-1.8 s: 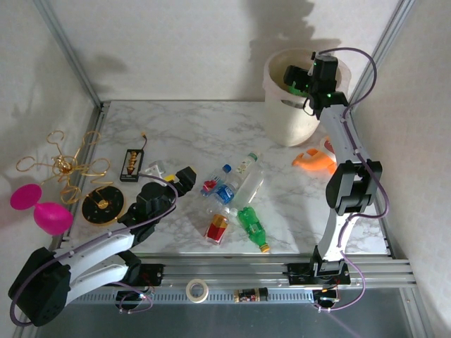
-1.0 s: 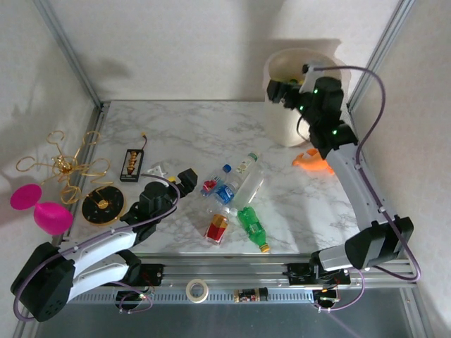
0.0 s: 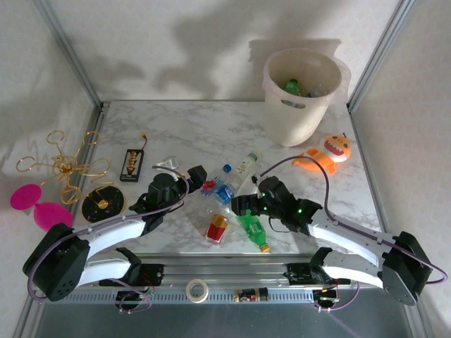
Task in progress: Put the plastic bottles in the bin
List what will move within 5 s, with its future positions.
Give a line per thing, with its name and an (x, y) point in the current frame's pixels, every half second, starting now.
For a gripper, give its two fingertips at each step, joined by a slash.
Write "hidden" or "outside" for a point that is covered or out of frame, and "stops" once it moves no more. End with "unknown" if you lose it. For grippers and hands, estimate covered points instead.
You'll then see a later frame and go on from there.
green bottle with yellow cap: (252, 227) (253, 228) (253, 228) (253, 218) (258, 173) (271, 109) (302, 65) (310, 65) hidden hidden hidden
robot's left gripper: (185, 174)/(202, 167) (186, 174)/(203, 167) (186, 174)/(203, 166) (186, 174)/(203, 166) (186, 173)/(202, 165) (181, 171)/(197, 163) (173, 174)/(191, 167) (168, 175)/(186, 167) (165, 177)/(183, 168) (169, 177)/(186, 170) (187, 194)/(207, 193)
robot's right gripper: (234, 202)/(256, 198) (236, 222)/(258, 218) (243, 224)/(257, 221) (242, 215)/(254, 213) (245, 166)/(257, 165) (261, 99)/(274, 99) (298, 45)/(311, 48) (309, 55)/(319, 61) (303, 49)/(323, 60) (297, 53)/(318, 62) (266, 96)/(290, 99)

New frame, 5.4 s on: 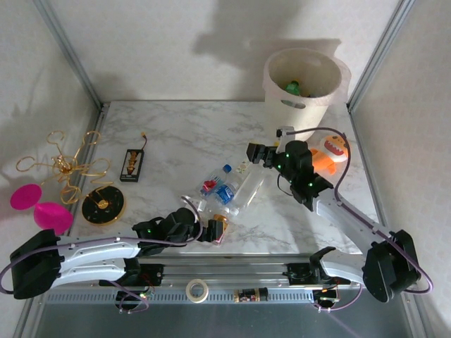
bottle with red and gold label: (217, 227) (217, 227) (216, 227) (220, 209) (225, 188) (236, 167) (242, 161) (243, 161) (253, 147) (281, 102) (307, 64)
robot's left gripper: (201, 217)/(221, 223) (204, 229)/(225, 238) (205, 229)/(221, 236) (211, 227)/(223, 232) (219, 198)/(232, 202) (232, 165)/(246, 169) (237, 165)/(250, 170) (233, 165)/(253, 173) (207, 162)/(232, 167) (180, 166)/(202, 163) (174, 175)/(194, 168)
robot's right gripper: (252, 144)/(274, 144) (256, 153)/(277, 158) (247, 159)/(267, 164) (248, 158)/(268, 161) (246, 151)/(262, 153) (243, 153)/(254, 154) (241, 154)/(250, 155) (240, 155)/(246, 156) (248, 143)/(258, 144) (275, 99)/(286, 101) (307, 56)/(318, 61)

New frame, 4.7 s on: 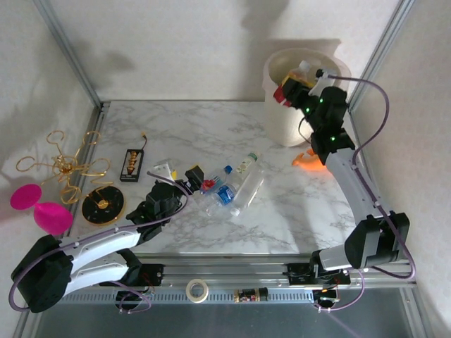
bottle with red and gold label: (291, 85) (305, 68) (302, 79) (304, 84) stops
large clear unlabeled bottle: (248, 189) (248, 189) (248, 189) (248, 189) (248, 189) (248, 189) (249, 189) (250, 190) (252, 190) (256, 191) (259, 187)
robot's left gripper: (176, 170)/(196, 165) (173, 176)/(192, 169) (170, 176)/(189, 168) (168, 175)/(187, 167) (162, 173)/(180, 164) (164, 174)/(182, 165) (166, 177)/(184, 167) stops
robot's right gripper: (289, 79)/(300, 83) (303, 57)/(315, 62) (295, 63)/(313, 71) (300, 61)/(321, 69) (268, 122)/(287, 125) (257, 177)/(277, 185) (243, 185)/(263, 194) (240, 183)/(261, 191) (249, 187)/(269, 194) (252, 188)/(266, 192) (254, 188)/(266, 192)

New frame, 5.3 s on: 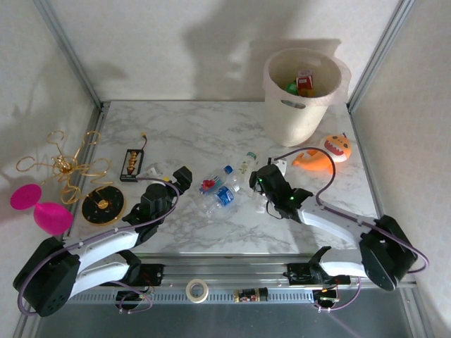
large clear unlabeled bottle: (262, 182) (268, 143) (298, 89) (315, 61) (307, 58) (298, 63) (293, 71) (288, 78) stops
robot's left gripper: (167, 177)/(184, 167) (168, 177)/(185, 167) (167, 179)/(184, 169) (166, 180)/(183, 170) (165, 182)/(181, 172) (165, 182)/(181, 172) (168, 182)/(184, 173) (179, 179)/(196, 173) (195, 191)/(216, 191) (204, 202)/(225, 205) (212, 207)/(231, 212)
robot's right gripper: (256, 176)/(268, 178) (261, 135)/(275, 136) (288, 81)/(302, 84) (312, 53)/(324, 59) (304, 46)/(314, 52) (291, 56)/(304, 64) (301, 45)/(321, 55) (283, 92)/(305, 97) (271, 147)/(289, 153) (272, 162)/(287, 171) (271, 162)/(287, 171)

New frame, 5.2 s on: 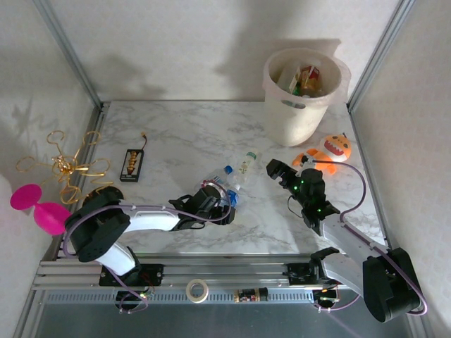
clear bottle with blue label: (225, 202) (230, 198) (223, 183) (217, 174) (220, 167) (248, 130) (296, 68) (315, 61) (317, 73) (320, 75) (321, 76)
robot's left gripper: (217, 207)/(232, 212) (221, 206)/(233, 210) (220, 183)/(231, 187) (213, 179)/(225, 183) (203, 178)/(224, 183) (181, 175)/(202, 172) (176, 181)/(195, 173) (182, 182)/(200, 175) (181, 181)/(199, 174) (179, 179)/(198, 172) (181, 167)/(201, 160)
robot's right gripper: (271, 162)/(287, 171) (268, 162)/(284, 171) (235, 157)/(249, 161) (210, 165)/(220, 167) (209, 165)/(217, 166) (232, 121)/(243, 123) (287, 59)/(301, 63) (313, 52)/(327, 58) (314, 60)/(333, 68) (316, 55)/(340, 65) (293, 87)/(317, 93)

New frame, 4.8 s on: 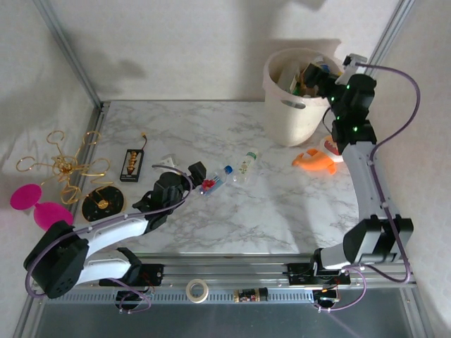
blue-capped bottle with red flower label: (214, 180) (214, 180) (214, 180) (215, 181) (215, 181) (213, 175) (211, 156) (214, 150) (218, 154) (219, 154) (239, 145)
robot's left gripper: (179, 171)/(199, 163) (189, 166)/(210, 161) (199, 175)/(219, 173) (202, 186)/(224, 188) (202, 186)/(223, 189) (203, 185)/(215, 187) (202, 166)/(214, 168) (208, 160)/(219, 164) (213, 165)/(224, 169) (209, 165)/(225, 171) (196, 166)/(219, 172)
robot's right gripper: (312, 66)/(336, 74) (268, 129)/(289, 131) (259, 149)/(279, 152) (258, 148)/(277, 152) (257, 149)/(276, 152) (257, 149)/(276, 152) (248, 150)/(265, 151) (223, 155)/(238, 151) (214, 155)/(224, 153) (214, 154)/(221, 152) (231, 144)/(239, 145)

